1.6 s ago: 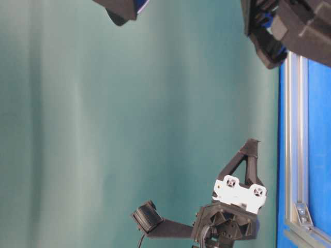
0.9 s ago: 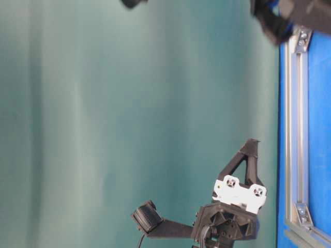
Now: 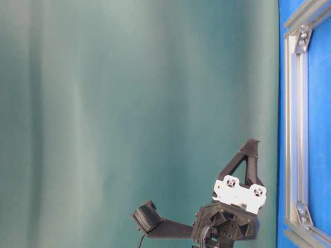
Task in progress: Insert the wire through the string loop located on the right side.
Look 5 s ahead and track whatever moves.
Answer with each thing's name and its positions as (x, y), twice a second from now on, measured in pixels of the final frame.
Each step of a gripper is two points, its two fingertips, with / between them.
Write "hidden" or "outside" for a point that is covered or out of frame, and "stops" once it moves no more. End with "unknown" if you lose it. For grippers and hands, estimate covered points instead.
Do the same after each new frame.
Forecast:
left gripper: (257, 140)/(255, 139) (257, 140)/(255, 139) (257, 140)/(255, 139) (257, 140)/(255, 139) (257, 140)/(255, 139) (257, 140)/(255, 139) (257, 140)/(255, 139) (257, 140)/(255, 139) (257, 140)/(255, 139) (257, 140)/(255, 139) (292, 133)/(289, 132)

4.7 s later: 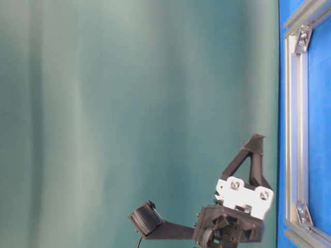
left gripper: (262, 135)/(260, 135) (310, 131)/(306, 130) (315, 104)/(311, 103) (319, 23)/(315, 22) outside outside outside outside outside outside outside

